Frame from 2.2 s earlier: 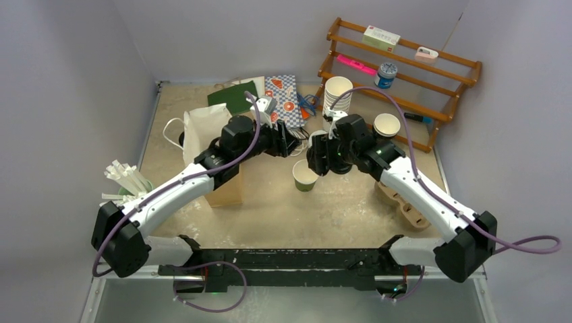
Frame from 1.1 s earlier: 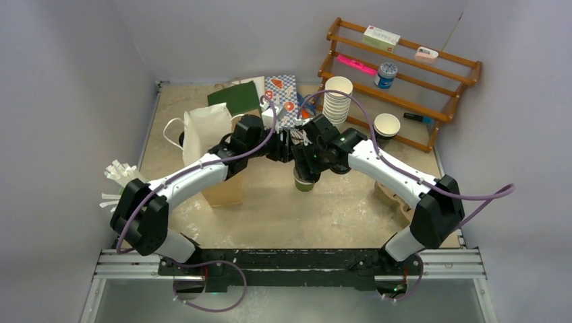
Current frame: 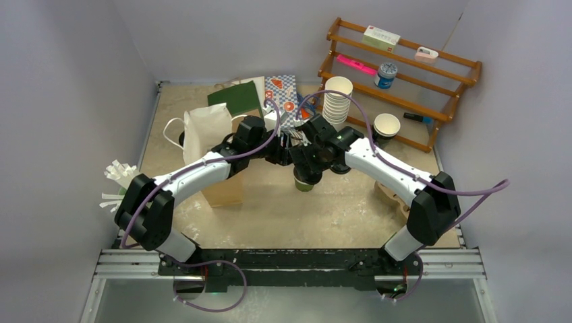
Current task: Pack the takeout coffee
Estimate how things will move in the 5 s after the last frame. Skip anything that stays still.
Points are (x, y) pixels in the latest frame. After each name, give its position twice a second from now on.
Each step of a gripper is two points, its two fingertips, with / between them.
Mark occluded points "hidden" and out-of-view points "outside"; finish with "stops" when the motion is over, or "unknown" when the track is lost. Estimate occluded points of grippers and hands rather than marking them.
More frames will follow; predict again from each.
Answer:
robot's left gripper: (289, 154)/(299, 158) (287, 155)/(297, 158) (286, 153)/(296, 157) (286, 154)/(295, 157) (284, 152)/(293, 156) (285, 162)/(295, 166) (291, 165)/(301, 168) (292, 165)/(302, 168) stops
robot's right gripper: (300, 177)/(323, 166) (297, 177)/(319, 167) (294, 177)/(316, 168) (288, 174)/(304, 167) (311, 158)/(325, 155) (316, 160)/(329, 160) (316, 164)/(325, 164) (314, 164)/(320, 164) stops

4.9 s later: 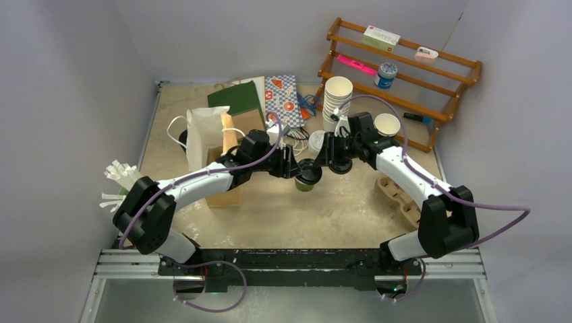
robot's left gripper: (294, 169)/(302, 172) (293, 168)/(302, 171) (292, 166)/(302, 170) (291, 166)/(302, 169) (291, 166)/(302, 169) (293, 166)/(302, 169) (294, 165)/(303, 168) (294, 164)/(302, 167) (288, 161)/(296, 164) stops
robot's right gripper: (313, 164)/(319, 164) (312, 160)/(319, 160) (315, 164)/(328, 164) (314, 166)/(323, 166) (314, 166)/(320, 166) (313, 162)/(319, 163) (313, 162)/(318, 163) (312, 159)/(317, 160) (304, 162)/(325, 158) (299, 163)/(321, 155) (297, 168)/(317, 160)

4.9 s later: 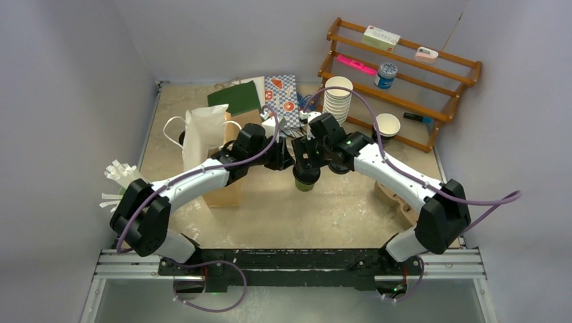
robot's left gripper: (290, 160)/(294, 161) (290, 162)/(294, 163) (290, 163)/(294, 165) (291, 163)/(295, 164) (291, 164)/(295, 165) (291, 164)/(295, 165) (290, 164)/(295, 166) (290, 163)/(296, 165) (290, 159)/(295, 161) (297, 157)/(308, 164) (300, 155)/(317, 170)
robot's right gripper: (297, 167)/(318, 159) (296, 172)/(316, 163) (297, 172)/(316, 163) (297, 172)/(315, 164) (297, 172)/(316, 164) (296, 175)/(318, 164) (296, 173)/(319, 162) (299, 176)/(322, 165) (303, 180)/(324, 169) (310, 178)/(326, 174) (324, 176)/(337, 177)

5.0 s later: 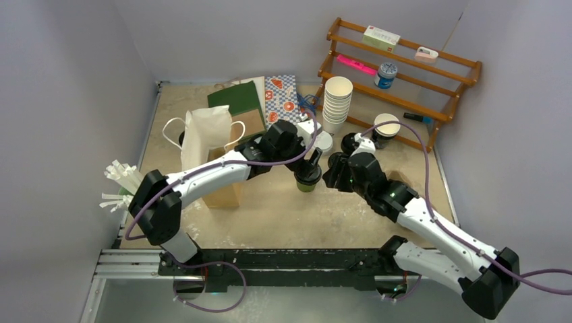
robot's left gripper: (300, 155)/(317, 170) (298, 161)/(315, 177) (293, 164)/(306, 174) (294, 187)/(295, 187) (295, 181)/(300, 181) (300, 181)/(303, 181) stops
robot's right gripper: (324, 175)/(337, 177) (322, 178)/(329, 180) (317, 158)/(326, 159) (312, 157)/(324, 154) (309, 160)/(320, 156) (306, 165)/(317, 160) stops

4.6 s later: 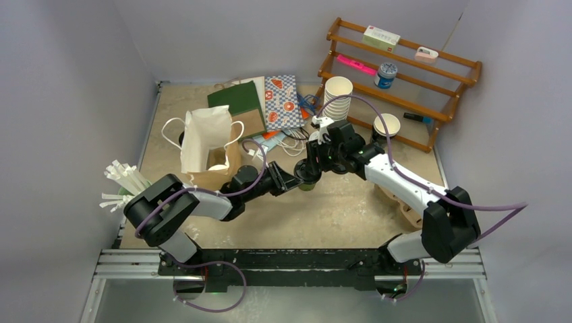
robot's left gripper: (300, 182)/(302, 180) (299, 181)/(302, 180) (295, 174)/(301, 174) (288, 170)/(293, 171) (288, 168)/(293, 169) (294, 172)/(297, 172) (299, 166)/(302, 166) (294, 160)/(297, 161) (294, 175)/(302, 177) (296, 185)/(304, 184) (301, 186)/(307, 185)
robot's right gripper: (306, 168)/(317, 163) (305, 165)/(318, 160) (307, 161)/(328, 154) (305, 164)/(328, 157) (293, 162)/(312, 157) (297, 162)/(314, 158) (303, 164)/(322, 161) (310, 172)/(333, 163) (311, 169)/(330, 162) (307, 162)/(324, 159) (306, 164)/(321, 161)

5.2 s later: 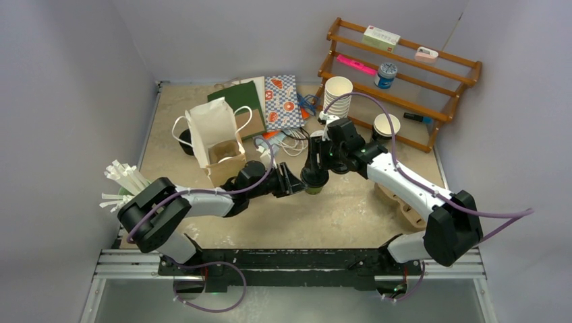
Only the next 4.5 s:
robot's left gripper: (302, 187)/(308, 186) (304, 187)/(310, 186) (303, 185)/(309, 184) (304, 184)/(309, 184) (306, 184)/(310, 184) (305, 184)/(309, 183) (305, 172)/(313, 173) (297, 156)/(307, 159) (258, 121)/(273, 126) (219, 118)/(238, 123)
robot's right gripper: (306, 165)/(322, 162) (306, 165)/(321, 163) (306, 165)/(321, 163) (306, 165)/(321, 163) (307, 166)/(321, 163) (309, 167)/(326, 163) (315, 162)/(339, 157) (308, 166)/(331, 154) (305, 171)/(327, 158) (304, 174)/(325, 161)

